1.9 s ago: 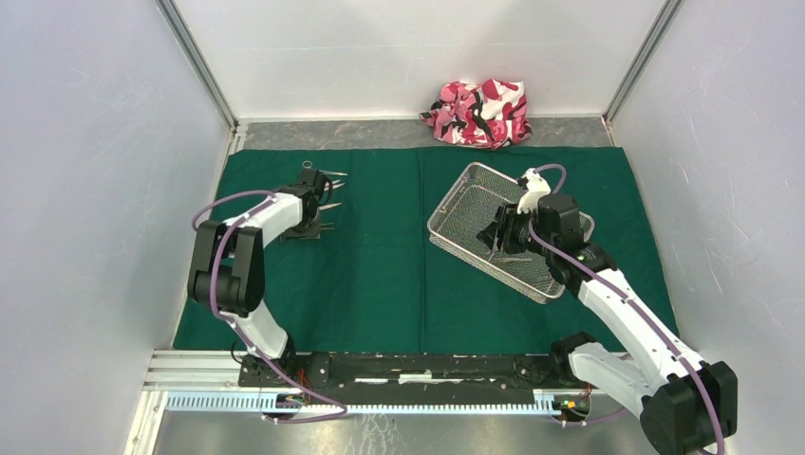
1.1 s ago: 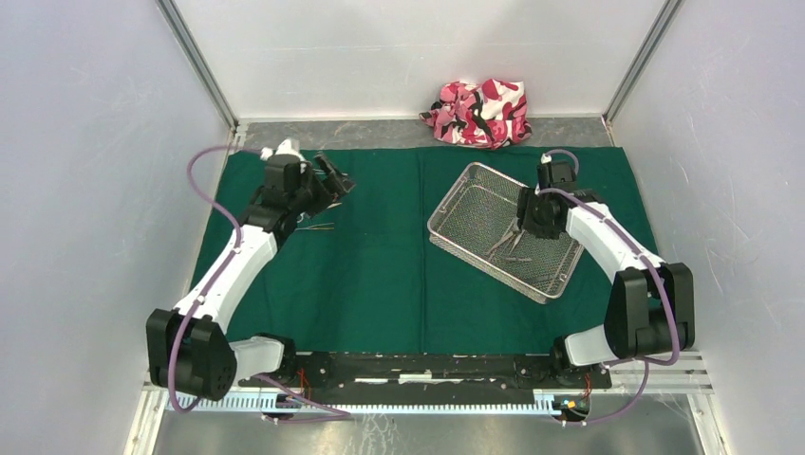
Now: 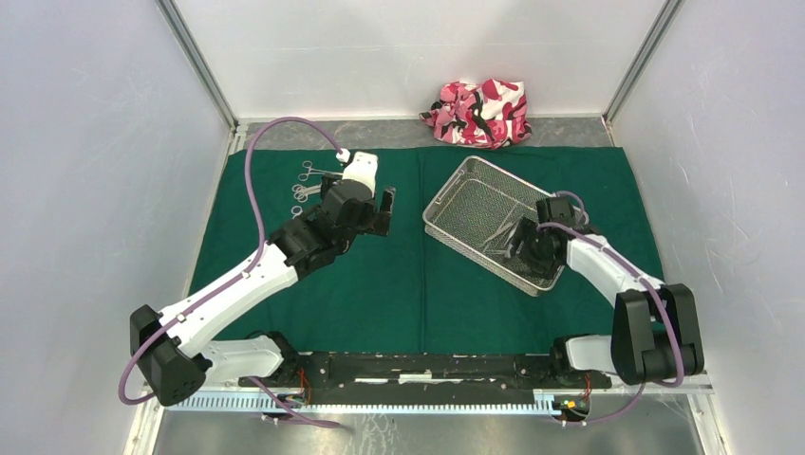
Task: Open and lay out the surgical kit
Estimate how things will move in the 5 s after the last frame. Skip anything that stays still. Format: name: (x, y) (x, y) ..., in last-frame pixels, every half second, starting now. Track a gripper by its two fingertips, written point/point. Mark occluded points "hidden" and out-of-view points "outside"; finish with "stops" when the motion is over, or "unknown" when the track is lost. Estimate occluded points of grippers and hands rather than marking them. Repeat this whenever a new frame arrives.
long steel tweezers: (497, 234) (497, 234) (497, 235) (504, 237) (515, 241) (515, 244) (520, 244) (471, 239) (435, 242) (420, 248) (348, 242)
robot's left gripper: (346, 201)/(384, 209) (347, 202)/(384, 211) (346, 203)/(384, 212) (346, 206)/(383, 215) (351, 211)/(388, 219) (353, 214)/(389, 222) (353, 219)/(389, 225) (397, 218)/(421, 217) (411, 225)/(428, 218) (414, 218)/(414, 218) (318, 218)/(318, 218)
robot's right gripper: (504, 259)/(528, 271) (499, 220)/(523, 230) (513, 229)/(514, 229) (515, 221)/(534, 225) (522, 228)/(529, 228) (521, 232)/(523, 232) (521, 231)/(521, 231) (474, 198)/(474, 198) (424, 228)/(424, 228) (416, 234)/(416, 234) (440, 229)/(460, 220)

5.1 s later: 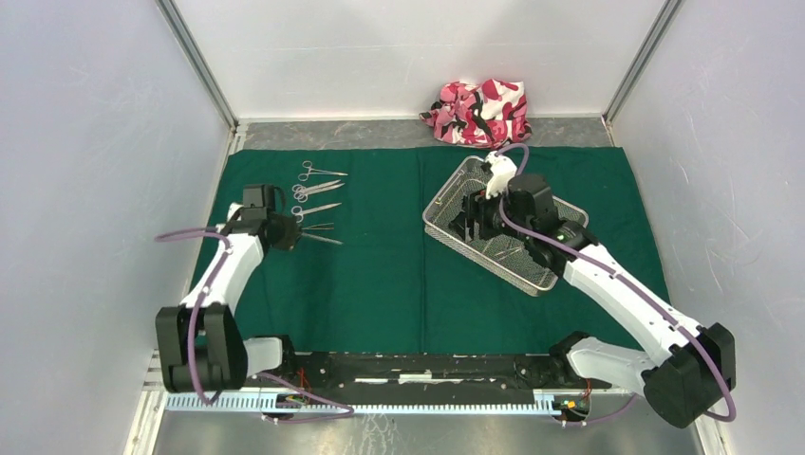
long steel tweezers: (320, 239) (313, 251) (310, 250) (307, 249) (305, 247) (305, 245) (304, 244) (304, 244) (304, 244) (304, 244) hidden
short steel tweezers: (511, 251) (511, 251) (511, 251) (511, 251) (511, 251) (511, 251) (511, 251) (511, 251) (511, 251) (515, 247) (517, 219)
robot's left gripper: (301, 232)/(301, 232) (295, 251)/(295, 251) (294, 246)/(294, 246) (289, 254)/(289, 254) (284, 237)/(284, 237) (287, 245)/(287, 241) (283, 251)/(286, 229) (291, 227)/(304, 201) (323, 227)/(341, 209) (342, 226)/(361, 213) (389, 231)/(408, 229)
robot's right gripper: (449, 224)/(469, 216) (468, 225)/(489, 219) (471, 230)/(491, 224) (470, 231)/(489, 225) (469, 231)/(489, 225) (469, 230)/(487, 225) (476, 230)/(500, 226) (510, 235)/(530, 241) (511, 239)/(529, 247) (518, 238)/(521, 240) (527, 199)/(527, 199)

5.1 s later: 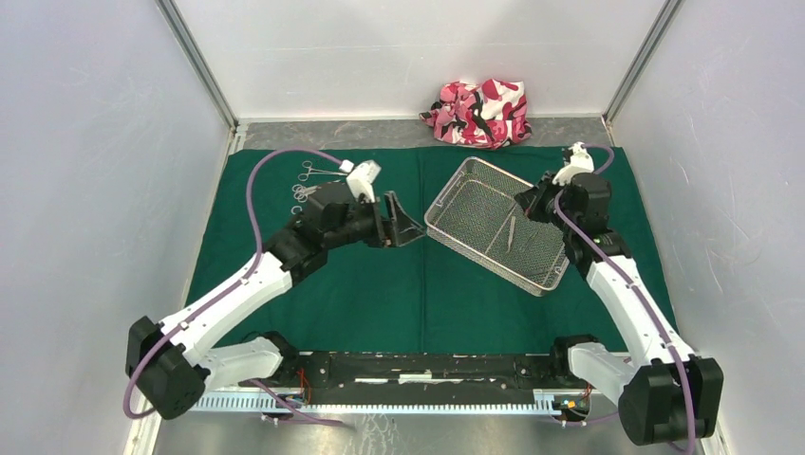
short steel tweezers: (516, 209) (486, 234) hidden hidden hidden hidden hidden (305, 258) stops
robot's left gripper: (405, 230)/(425, 231) (452, 233)/(477, 246) (452, 240)/(470, 252) (458, 244)/(463, 248) (461, 245)/(461, 245) (387, 222)/(387, 222) (299, 249)/(299, 249) (303, 257)/(303, 257) (303, 261)/(305, 252) (293, 242)/(305, 213) (326, 205)/(353, 198)
robot's right gripper: (517, 195)/(517, 195) (474, 227)/(474, 227) (469, 236)/(469, 236) (467, 237)/(467, 237) (466, 236)/(467, 238) (491, 203)/(510, 217) (496, 206)/(517, 218) (496, 209)/(517, 221) (495, 212)/(516, 224) (512, 221)/(539, 227) (507, 232)/(531, 238)

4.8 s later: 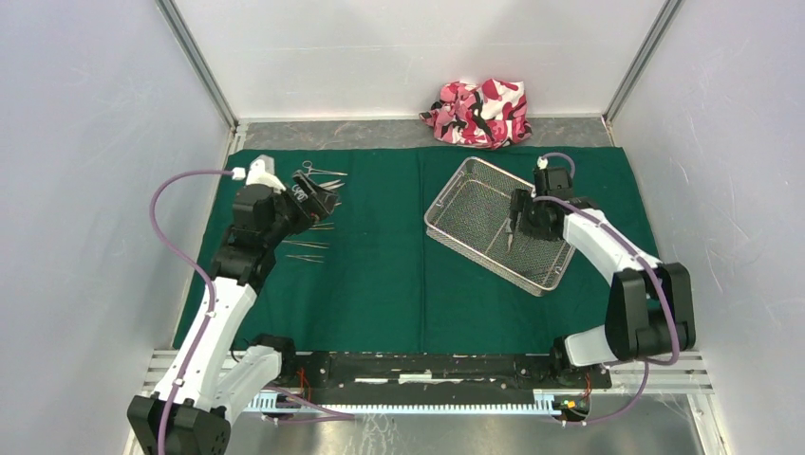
angled steel tweezers: (512, 233) (512, 233) (508, 228) (477, 192) hidden (458, 226) (450, 226) (447, 228) (443, 226) (439, 222) (433, 220)
robot's left gripper: (312, 209)/(337, 195) (345, 208)/(371, 206) (349, 208)/(374, 206) (395, 209)/(413, 210) (391, 208)/(411, 203) (380, 217)/(401, 211) (382, 221)/(404, 216) (383, 224)/(404, 218) (383, 227)/(405, 221) (385, 227)/(407, 222) (411, 215)/(423, 215)
robot's right gripper: (509, 229)/(534, 234) (507, 229)/(522, 234) (513, 233)/(513, 233) (466, 193)/(466, 193) (439, 204)/(442, 203) (459, 231)/(474, 223) (446, 233)/(453, 225) (443, 238)/(447, 231) (447, 236)/(447, 236) (457, 211)/(457, 211) (430, 218)/(430, 218)

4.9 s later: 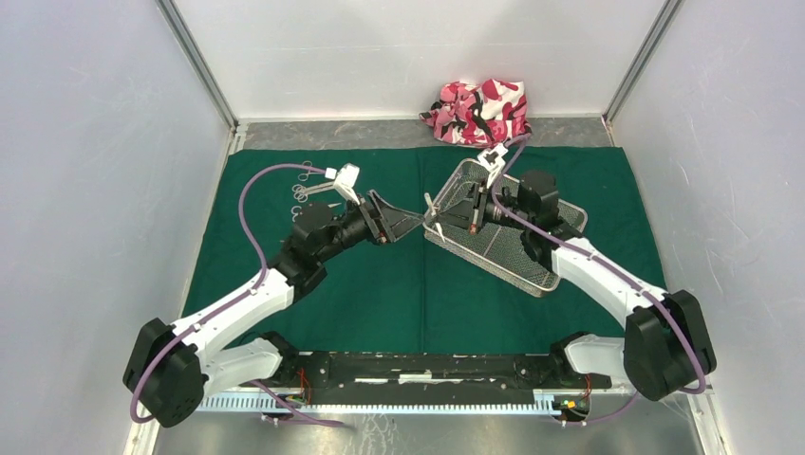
angled steel tweezers: (435, 219) (420, 228) (410, 233) (380, 239) (313, 262) (306, 268) stops
robot's left gripper: (410, 217)/(423, 217) (413, 212)/(418, 211) (413, 211)/(413, 211) (365, 211)/(365, 211) (297, 259)/(297, 259) (290, 267)/(290, 267) (291, 267)/(291, 267) (291, 268)/(291, 266) (287, 273)/(288, 260) (294, 255)/(307, 231) (320, 235)/(340, 219)
robot's right gripper: (435, 217)/(435, 217) (419, 223)/(419, 223) (412, 230)/(412, 230) (415, 224)/(425, 222) (438, 233)/(450, 230) (439, 238)/(451, 236) (439, 240)/(450, 237) (439, 241)/(449, 238) (454, 233)/(470, 228) (522, 225)/(534, 228) (520, 237)/(528, 240)

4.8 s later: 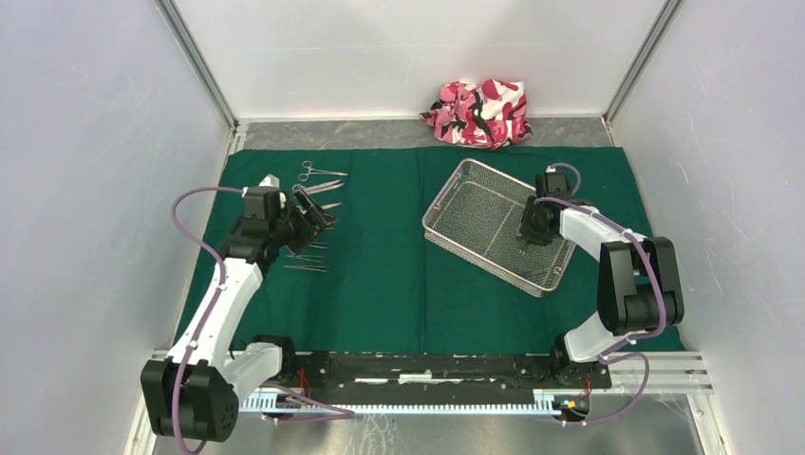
steel scalpel handle: (528, 241) (528, 241) (532, 228) (467, 222) (410, 218) (397, 226) (361, 244) (325, 261) (298, 279) stops
robot's left gripper: (316, 236)/(335, 218) (323, 235)/(342, 219) (324, 233)/(344, 217) (380, 216)/(389, 214) (396, 206)/(398, 215) (402, 213)/(402, 217) (401, 213)/(401, 213) (313, 242)/(313, 242) (291, 276)/(291, 276) (293, 285)/(293, 285) (296, 286)/(296, 282)
robot's right gripper: (519, 236)/(528, 240) (527, 239)/(528, 239) (534, 226)/(534, 226) (457, 201)/(457, 201) (412, 227)/(412, 227) (406, 231)/(406, 231) (403, 232)/(403, 229) (433, 229)/(452, 224) (444, 234)/(463, 229) (448, 234)/(468, 229) (450, 240)/(470, 235)

